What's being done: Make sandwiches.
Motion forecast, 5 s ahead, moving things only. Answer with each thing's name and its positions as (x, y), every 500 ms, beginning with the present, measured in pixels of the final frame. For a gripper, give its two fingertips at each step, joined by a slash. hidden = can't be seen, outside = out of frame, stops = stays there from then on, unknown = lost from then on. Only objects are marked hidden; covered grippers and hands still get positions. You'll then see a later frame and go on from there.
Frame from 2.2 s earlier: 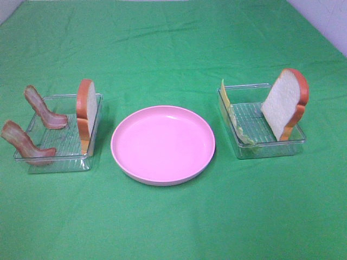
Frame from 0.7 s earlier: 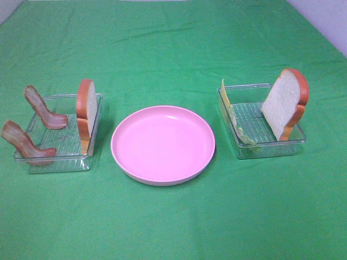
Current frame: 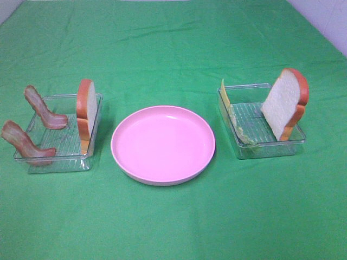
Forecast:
slice of white bread: (86, 116) (86, 116) (86, 116) (86, 116) (86, 116) (86, 116) (85, 117) (82, 81) (99, 78) (128, 100) (157, 122)
left gripper: outside outside outside outside (39, 92)/(83, 95) (63, 106)/(103, 109) (73, 110)/(96, 113) (65, 70)/(87, 74) (80, 69)/(101, 70) (110, 95)/(127, 91) (140, 120)/(153, 113)

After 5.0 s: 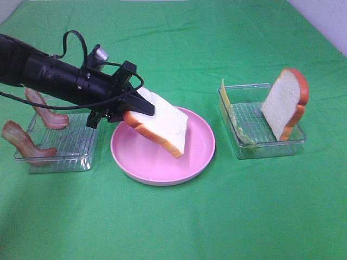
slice of white bread: (157, 122) (172, 139) (169, 141) (166, 142) (163, 144) stops
left gripper: (140, 120)/(153, 113) (157, 137)/(171, 130) (152, 141)/(179, 121) (132, 115)/(165, 106) (113, 90)/(151, 92) (80, 60)/(121, 61) (21, 62)/(52, 61) (0, 104)/(9, 103) (0, 134)/(2, 133) (0, 139)/(4, 137) outside

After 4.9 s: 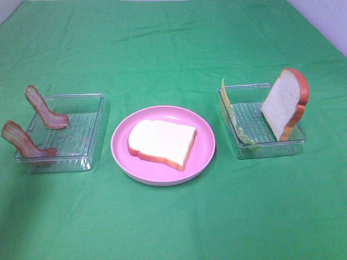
green lettuce leaf: (240, 128) (240, 128) (240, 128) (240, 128) (240, 128) (240, 128) (240, 128) (240, 128) (240, 128) (244, 126) (253, 111)
right gripper: outside outside outside outside outside (308, 92)/(336, 100) (244, 93)/(279, 97) (215, 106)/(251, 108) (220, 118)/(248, 117) (232, 117)/(246, 116) (245, 98)/(253, 98)

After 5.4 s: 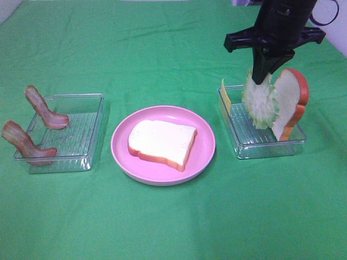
green lettuce leaf: (260, 100) (215, 75) (154, 96) (131, 124) (134, 136) (145, 139) (157, 143) stops
right gripper: (255, 83)/(260, 84) (211, 56)/(216, 60) (150, 75)/(154, 81) (129, 107)/(133, 112) (136, 118)/(144, 122) (149, 116)/(168, 116) (161, 113)/(192, 109) (229, 129)/(248, 131) (287, 142)/(297, 151) outside outside

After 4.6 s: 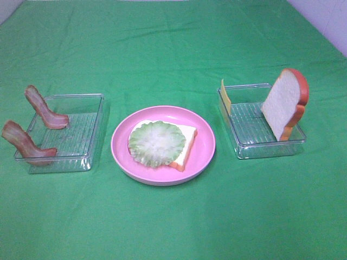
bacon strip: (26, 145) (26, 145) (26, 145) (26, 145) (26, 145) (26, 145) (27, 145) (30, 146) (33, 128) (80, 98) (154, 97)
left gripper: outside outside outside outside outside (0, 139)/(27, 136) (3, 143)/(34, 140) (18, 140)/(25, 139) (25, 123)/(31, 121) (77, 93)/(82, 90) (148, 93)/(152, 88)

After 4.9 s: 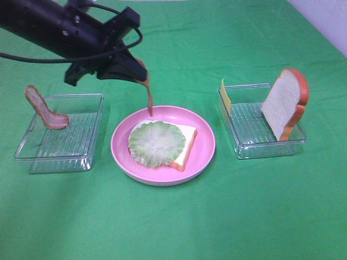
bacon strip: (147, 87) (174, 125) (158, 134) (154, 138) stops
bacon strip: (44, 110) (44, 110) (44, 110) (44, 110) (44, 110) (44, 110) (45, 111) (46, 111) (58, 98) (97, 91) (156, 106)
left gripper: (143, 82)/(146, 77) (164, 122)/(168, 118) (141, 133)/(146, 130) (115, 105)/(145, 98) (42, 78)/(81, 76) (0, 80)/(38, 80) (5, 100)/(29, 98) (22, 103)/(34, 101) (47, 90)/(52, 88) (90, 83)/(94, 80) (146, 98)/(151, 95)

